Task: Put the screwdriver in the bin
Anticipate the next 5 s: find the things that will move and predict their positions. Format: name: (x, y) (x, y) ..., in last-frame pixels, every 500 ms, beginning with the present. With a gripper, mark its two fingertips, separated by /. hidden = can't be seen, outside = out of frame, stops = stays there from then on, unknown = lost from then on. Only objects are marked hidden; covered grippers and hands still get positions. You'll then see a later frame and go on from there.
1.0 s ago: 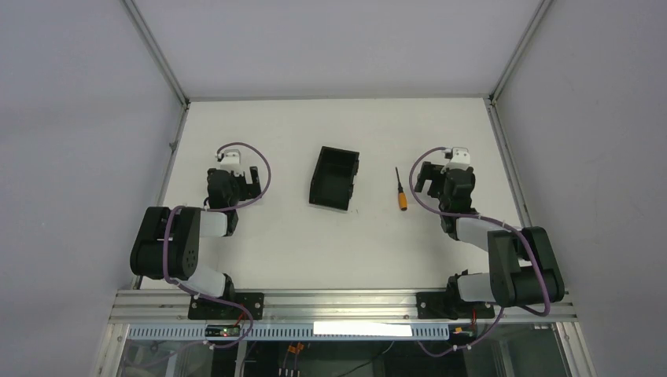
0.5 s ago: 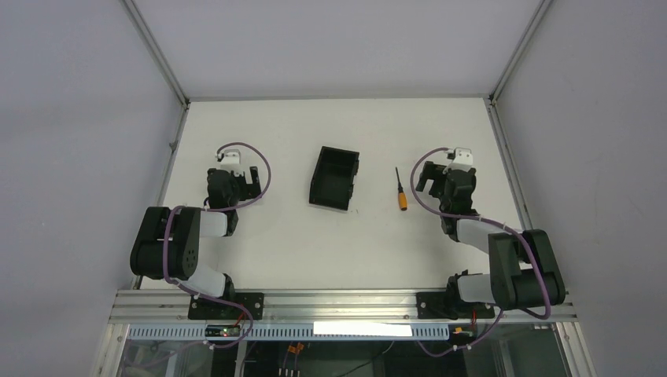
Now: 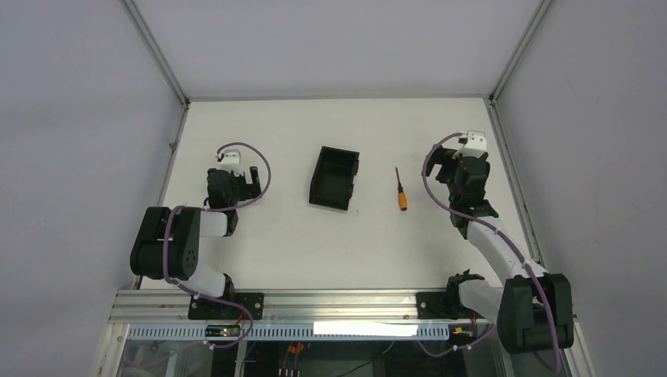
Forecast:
orange-handled screwdriver: (400, 190) (400, 190) (400, 190) (400, 190) (400, 190) (400, 190) (401, 190) (406, 185) (414, 154) (421, 129) (408, 127)
right gripper: (426, 175)/(456, 184) (437, 150)/(472, 161) (447, 131)/(487, 141) (440, 133)/(479, 140) (417, 149)/(452, 152) (396, 184)/(425, 186) (395, 192)/(416, 193) (403, 189)/(410, 189) (411, 162)/(420, 162) (418, 139)/(426, 140) (405, 137)/(413, 139)

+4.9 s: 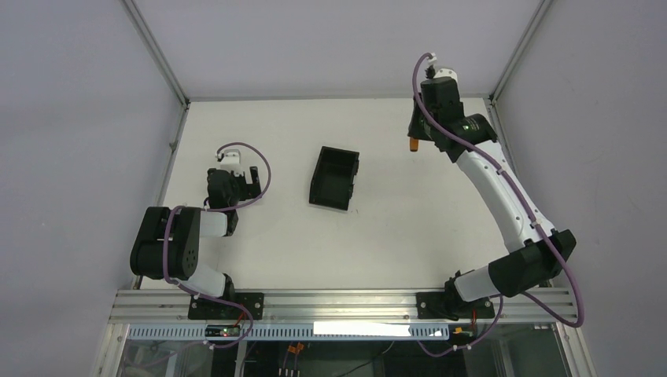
orange-handled screwdriver: (414, 126) (376, 131) (347, 134) (335, 145) (333, 160) (332, 174) (335, 182) stops
right gripper: (411, 136)/(419, 139) (371, 142)/(379, 144) (342, 147)/(350, 148) (331, 157)/(339, 158) (331, 171)/(339, 171) (330, 184)/(338, 183) (321, 185)/(348, 184) (319, 167)/(352, 163) (315, 142)/(361, 135) (337, 132)/(385, 126) (394, 121)/(438, 122)

